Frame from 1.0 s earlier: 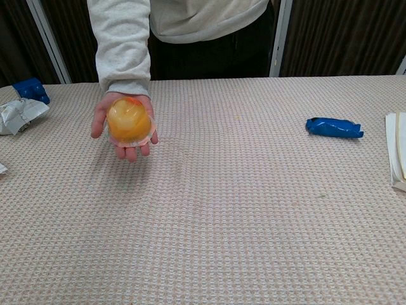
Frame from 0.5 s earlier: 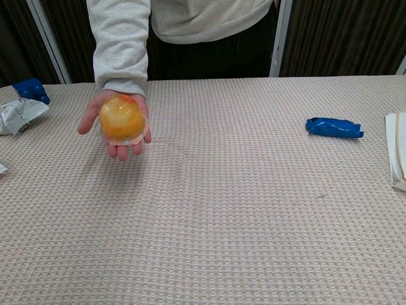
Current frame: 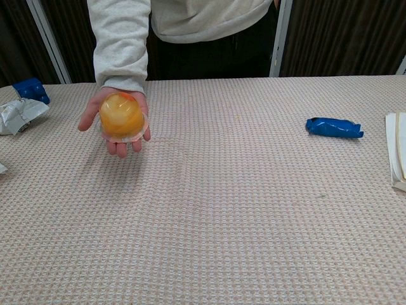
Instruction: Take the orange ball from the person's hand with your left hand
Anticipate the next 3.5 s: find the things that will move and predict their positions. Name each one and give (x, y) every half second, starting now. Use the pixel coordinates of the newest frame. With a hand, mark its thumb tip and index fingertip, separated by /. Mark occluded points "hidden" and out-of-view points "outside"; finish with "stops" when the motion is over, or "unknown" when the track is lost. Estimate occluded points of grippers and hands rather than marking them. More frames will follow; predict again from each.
orange jelly cup: (123, 118) (117, 112) (117, 111) (122, 102) (105, 97) (43, 157) (48, 196) (48, 196)
left robot hand: outside (42, 111)/(89, 52) (99, 122)/(128, 92) (121, 111)/(140, 88) (103, 107)/(125, 81) (36, 169)/(65, 141) (41, 207)/(68, 182) (19, 184)/(62, 128)
human hand on the right: (81, 130)/(112, 154) (75, 124)/(105, 148) (76, 121)/(104, 148) (80, 122)/(110, 143) (86, 121)/(117, 140) (85, 118)/(117, 136) (83, 116)/(115, 135) (82, 114)/(115, 133)

